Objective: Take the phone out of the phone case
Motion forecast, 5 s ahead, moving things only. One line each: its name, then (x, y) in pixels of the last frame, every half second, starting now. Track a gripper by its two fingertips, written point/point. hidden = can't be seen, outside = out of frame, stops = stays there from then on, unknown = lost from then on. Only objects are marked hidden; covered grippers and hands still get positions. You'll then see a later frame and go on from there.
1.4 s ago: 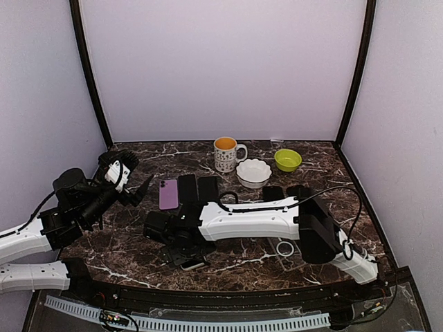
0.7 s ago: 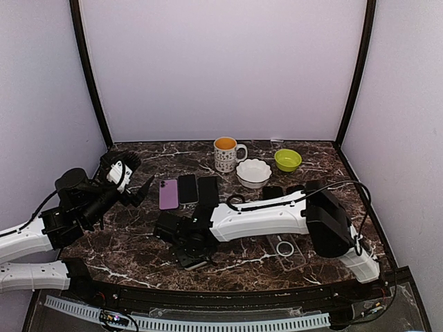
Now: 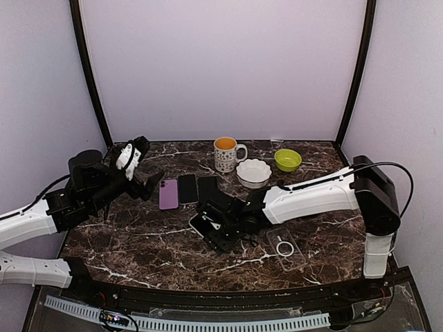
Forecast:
phone with black screen: (210, 230) (205, 211) (200, 192) (196, 176) (189, 171) (174, 167) (175, 166) (174, 164) (171, 159) (179, 169) (190, 183)
white phone case: (210, 230) (205, 211) (200, 192) (196, 175) (189, 171) (174, 166) (175, 165) (174, 163) (171, 158) (179, 168) (190, 182)
robot's left gripper: (138, 150)/(162, 172) (154, 146)/(173, 161) (171, 153)/(179, 157) (184, 165)/(186, 165) (178, 159)/(179, 160) (157, 157)/(157, 159) (154, 155)/(154, 158) (153, 153)/(153, 156) (149, 149)/(149, 152) (147, 141)/(145, 163) (142, 157)/(141, 192)
robot's right gripper: (211, 244)/(228, 228) (209, 221)/(224, 201) (208, 198)/(222, 173) (202, 196)/(213, 169) (199, 190)/(217, 157) (211, 180)/(222, 156) (200, 186)/(200, 170) (196, 182)/(196, 173) (192, 171)/(192, 164) (189, 173)/(189, 170) (208, 187)/(208, 184)

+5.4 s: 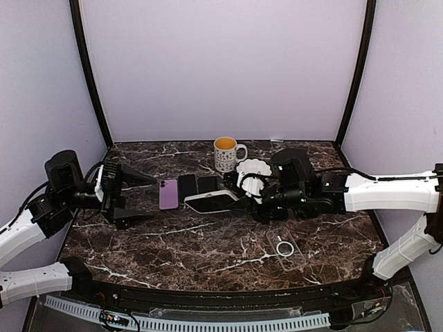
phone with black screen: (213, 203) (210, 218) (207, 231) (201, 230) (200, 232) (199, 234) (198, 236) (197, 240) (197, 246) (197, 252) (197, 256)
white phone case: (213, 201) (210, 216) (207, 229) (201, 229) (200, 230) (199, 232) (198, 234) (197, 238) (197, 245) (197, 250) (197, 254)
robot's left gripper: (156, 181)/(153, 215) (170, 206)/(166, 232) (172, 220)/(167, 242) (172, 228)/(166, 247) (173, 232)/(168, 246) (173, 235)/(168, 248) (172, 238)/(169, 246) (172, 245)/(169, 251) (172, 251)/(168, 257) (172, 255)/(168, 261) (171, 259)/(167, 265)
robot's right gripper: (229, 206)/(229, 202) (230, 219)/(230, 214) (229, 230)/(228, 225) (223, 228)/(222, 223) (222, 229)/(221, 224) (219, 229)/(218, 224) (220, 230)/(218, 225) (219, 237)/(217, 232) (218, 242)/(216, 237) (217, 245)/(215, 241) (216, 249)/(214, 245)

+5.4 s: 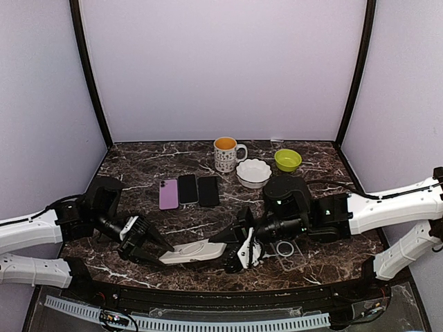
phone with black screen: (192, 253) (202, 243) (202, 218) (191, 214) (182, 217) (180, 218) (180, 221) (180, 224) (181, 236) (183, 250) (186, 266)
white phone case: (192, 252) (202, 241) (202, 216) (191, 211) (182, 214) (180, 215) (180, 218) (180, 222) (181, 234) (183, 248) (186, 265)
robot's left gripper: (173, 250)/(165, 265) (167, 228)/(162, 252) (154, 206)/(155, 232) (157, 213)/(156, 237) (158, 223)/(155, 240) (158, 223)/(155, 241) (157, 224)/(155, 241) (157, 229)/(155, 239) (159, 242)/(155, 253) (162, 257)/(158, 267) (167, 272)/(162, 280)
robot's right gripper: (212, 246)/(210, 242) (224, 241)/(222, 237) (226, 216)/(226, 211) (215, 217)/(214, 211) (206, 219)/(205, 214) (205, 221)/(203, 215) (204, 223)/(203, 218) (205, 226)/(203, 220) (205, 235)/(203, 229) (207, 247)/(204, 242) (209, 263)/(206, 258)

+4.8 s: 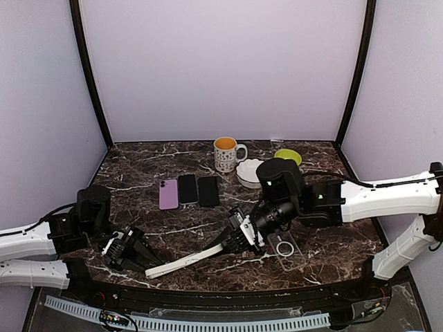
phone with black screen: (186, 261) (186, 272) (186, 274) (185, 272) (184, 268) (183, 263) (181, 256) (187, 252) (197, 250) (199, 211) (197, 203)
white phone case: (186, 261) (186, 271) (186, 273) (185, 270) (184, 265) (183, 260) (181, 254) (187, 250) (196, 246) (199, 207) (197, 199)
robot's left gripper: (166, 267)/(160, 276) (168, 275)/(163, 283) (167, 274)/(163, 281) (166, 269)/(164, 275) (168, 256)/(165, 268) (166, 245)/(164, 258) (162, 236)/(162, 249) (146, 192)/(152, 205) (146, 188)/(154, 204) (143, 182)/(150, 199) (152, 207)/(154, 223)
robot's right gripper: (208, 257)/(205, 252) (209, 266)/(206, 262) (207, 267)/(204, 263) (206, 265)/(204, 261) (206, 262)/(203, 258) (205, 257)/(202, 253) (204, 253)/(201, 249) (223, 303)/(219, 300) (221, 265)/(218, 261) (222, 208)/(221, 203) (218, 201)/(218, 196)

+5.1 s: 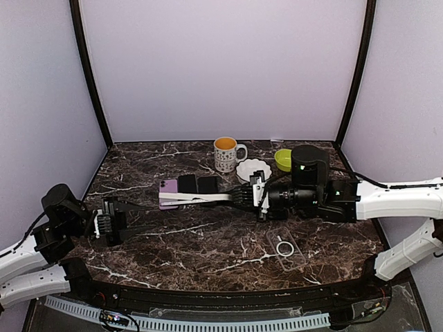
phone with black screen: (196, 201) (192, 207) (189, 213) (187, 210) (184, 213) (179, 216) (175, 218) (175, 218) (176, 218) (181, 225) (186, 226)
white phone case: (196, 197) (192, 203) (189, 208) (187, 205) (184, 208) (178, 211) (175, 212) (174, 212) (176, 212) (182, 220) (188, 222)
robot's left gripper: (153, 208)/(155, 225) (154, 208)/(156, 225) (153, 209)/(155, 224) (151, 207)/(154, 221) (152, 211)/(154, 225) (154, 215)/(155, 226) (155, 216)/(155, 223) (155, 215)/(156, 221) (157, 215)/(157, 219) (164, 223)/(164, 227) (170, 225)/(170, 228)
robot's right gripper: (217, 202)/(217, 197) (215, 208)/(214, 203) (211, 212)/(210, 207) (209, 207)/(209, 202) (206, 213)/(205, 207) (199, 215)/(198, 210) (196, 217)/(195, 212) (196, 217)/(195, 212) (198, 238)/(193, 194) (198, 231)/(198, 189) (166, 215)/(176, 190)

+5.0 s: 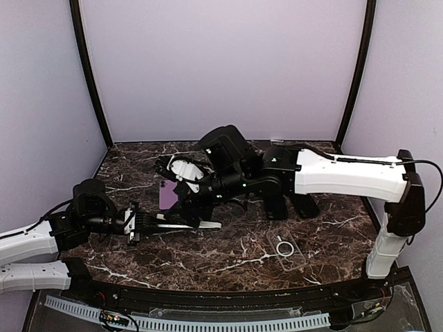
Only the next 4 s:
robot's right gripper: (166, 218)/(176, 192) (165, 219)/(171, 202) (167, 222)/(172, 208) (170, 222)/(173, 215) (171, 220)/(172, 216) (171, 219)/(172, 215) (171, 217)/(172, 214) (171, 215)/(173, 211) (176, 215)/(177, 211)

